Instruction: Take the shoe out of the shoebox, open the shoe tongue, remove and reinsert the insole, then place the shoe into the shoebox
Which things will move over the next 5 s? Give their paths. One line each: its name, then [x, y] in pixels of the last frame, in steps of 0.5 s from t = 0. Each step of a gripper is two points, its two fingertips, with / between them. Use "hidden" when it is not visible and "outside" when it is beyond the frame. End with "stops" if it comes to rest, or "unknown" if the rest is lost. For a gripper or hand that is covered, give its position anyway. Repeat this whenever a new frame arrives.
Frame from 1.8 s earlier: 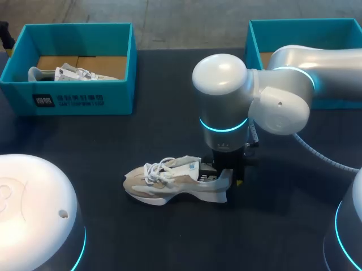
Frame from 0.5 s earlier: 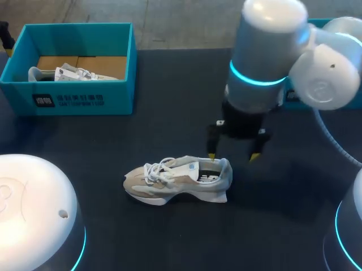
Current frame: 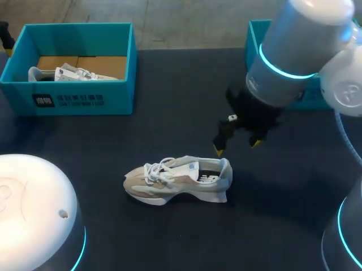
robot's right gripper: [219, 153]/[249, 145] [223, 153]/[245, 141] [224, 150]/[243, 137] [237, 157]/[247, 135] [240, 163]/[249, 138] [240, 176]/[244, 149] [239, 181]/[244, 154] [250, 187]/[254, 161] [255, 190]/[256, 164] [248, 193]/[249, 167] [239, 191]/[238, 165]

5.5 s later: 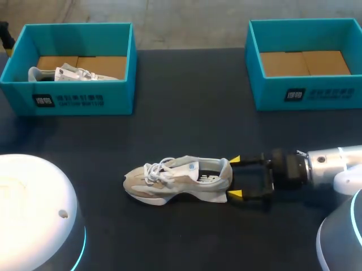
robot's left gripper: [9, 54]/outside [9, 54]/outside [9, 54]/outside [9, 54]/outside [9, 54]/outside [9, 54]/outside [9, 54]/outside [9, 54]/outside [15, 55]/outside [24, 61]/outside [30, 69]/outside
robot's right gripper: [229, 192]/[229, 166] [222, 192]/[222, 166] [219, 194]/[219, 168] [215, 193]/[214, 167] [213, 194]/[212, 168] [211, 194]/[211, 168] stops

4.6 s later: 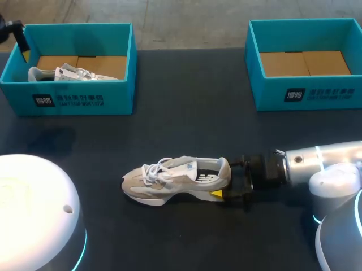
robot's left gripper: [24, 61]/outside [33, 77]/[2, 93] [42, 99]/[22, 121] [43, 102]/[29, 123] [57, 129]/[61, 148] [55, 134]/[68, 152] [67, 154]/[95, 167] [85, 163]/[117, 165] [92, 160]/[125, 163] [117, 167]/[152, 168] [147, 166]/[181, 167]

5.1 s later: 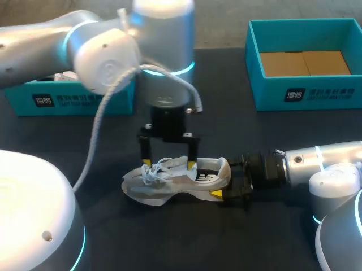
robot's left gripper: [152, 166]/[186, 167] [167, 165]/[200, 168] [166, 165]/[197, 170] [161, 167]/[191, 173] [161, 167]/[190, 173] [159, 166]/[189, 171] [167, 167]/[196, 172] [161, 166]/[188, 172] [158, 166]/[180, 169] [167, 167]/[169, 167] [150, 166]/[151, 166]

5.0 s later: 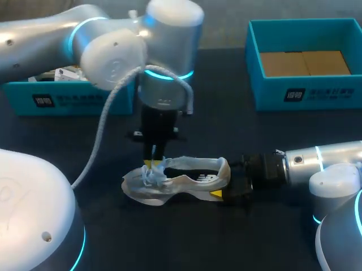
robot's left gripper: [150, 166]/[151, 166] [129, 176]/[131, 176] [118, 183]/[126, 182] [103, 174]/[127, 173] [118, 159]/[124, 160] [131, 164]/[131, 165] [132, 164]/[132, 164] [153, 157]/[153, 157] [183, 158]/[183, 159] [197, 151]/[197, 152] [206, 159]/[206, 160]

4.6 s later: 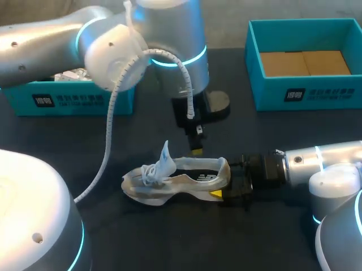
robot's left gripper: [197, 152]/[197, 153] [207, 162]/[207, 162] [201, 173]/[201, 174] [201, 174]/[201, 175] [198, 185]/[198, 185] [183, 191]/[183, 192] [183, 192]/[183, 193] [186, 187]/[186, 188] [186, 179]/[186, 190] [185, 177]/[186, 186] [184, 176]/[185, 185]

